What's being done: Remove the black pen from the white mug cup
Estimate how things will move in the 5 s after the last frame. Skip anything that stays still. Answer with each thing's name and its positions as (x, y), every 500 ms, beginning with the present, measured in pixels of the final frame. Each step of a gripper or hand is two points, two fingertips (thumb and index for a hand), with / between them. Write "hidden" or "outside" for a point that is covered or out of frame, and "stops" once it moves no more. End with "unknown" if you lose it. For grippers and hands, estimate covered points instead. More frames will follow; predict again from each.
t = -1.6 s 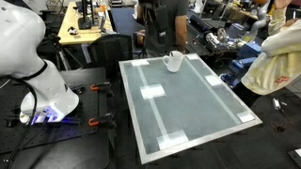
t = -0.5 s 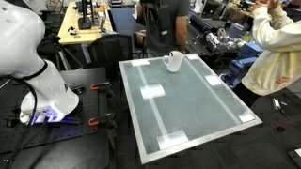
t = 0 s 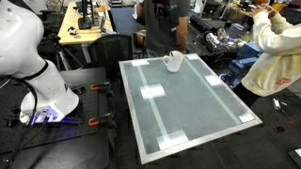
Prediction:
human hand on the left: (253, 12)/(251, 9) (247, 35)/(245, 34) (241, 57)/(240, 59) (235, 79)/(235, 83) (235, 80)/(236, 85) (236, 82)/(237, 86) stops
human hand on the right: (263, 9)/(258, 6) (261, 23)/(255, 20) (258, 37)/(253, 35) (255, 50)/(251, 48) (256, 49)/(251, 48) (257, 49)/(252, 47) (257, 49)/(252, 47) (258, 49)/(253, 47) stops
gripper: (174, 36)/(163, 29) (177, 33)/(169, 24) (176, 33)/(170, 22) (174, 39)/(170, 28) (174, 41)/(170, 30) (174, 43)/(170, 32) (173, 46)/(172, 35) (172, 49)/(172, 39) (173, 52)/(174, 43) (175, 54)/(176, 45) (178, 54)/(178, 50)

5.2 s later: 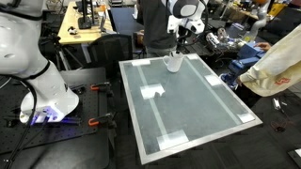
black pen: (174, 61) (174, 61) (174, 61) (174, 61) (174, 61) (174, 61) (174, 61) (175, 60) (175, 57) (176, 52) (176, 48)
human hand on the left: (237, 82)/(238, 86) (237, 82)/(238, 86) (237, 82)/(238, 86) (237, 82)/(238, 86) (236, 82)/(238, 87) (236, 83)/(238, 87) (236, 83)/(238, 87) (236, 83)/(238, 87) (236, 83)/(238, 88) (236, 90)/(239, 95) (231, 89)/(236, 94)
human hand on the right: (260, 48)/(254, 46) (260, 48)/(254, 46) (260, 48)/(254, 46) (259, 48)/(254, 46) (259, 48)/(254, 46) (259, 48)/(254, 46) (259, 48)/(254, 46) (259, 48)/(254, 46) (251, 37)/(245, 35) (222, 18)/(219, 13) (218, 7)/(216, 3)
gripper: (178, 53)/(178, 50) (177, 54)/(177, 50) (176, 55)/(176, 52) (175, 55)/(175, 53) (173, 56)/(173, 53) (173, 56)/(173, 53) (173, 55)/(173, 54) (173, 54)/(173, 53) (174, 50)/(174, 49) (174, 45)/(174, 44) (173, 38)/(173, 37)

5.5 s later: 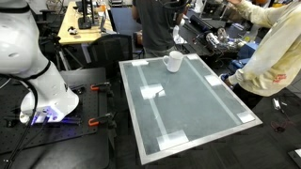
black pen: (176, 44) (176, 51) (177, 59) (177, 66) (176, 74) (176, 82) (177, 89) (177, 93) stops
human hand on the left: (224, 82)/(230, 88) (230, 84)/(234, 90) (235, 87)/(239, 92) (239, 88)/(242, 93) (238, 89)/(242, 93) (239, 89)/(243, 93) (240, 89)/(244, 93) (239, 87)/(243, 92) stops
human hand on the right: (230, 2)/(228, 0) (239, 2)/(239, 0) (249, 2)/(251, 0) (255, 2)/(259, 0) outside outside outside outside outside outside (250, 1)/(252, 0)
gripper: (171, 32)/(171, 31) (171, 31)/(172, 31) (173, 41)/(174, 41) (172, 56)/(173, 55) (171, 62)/(172, 62) (170, 71)/(171, 70) (171, 79)/(172, 78) (172, 83)/(173, 82) (172, 81)/(178, 77) (174, 71)/(182, 63) (171, 63)/(181, 55)

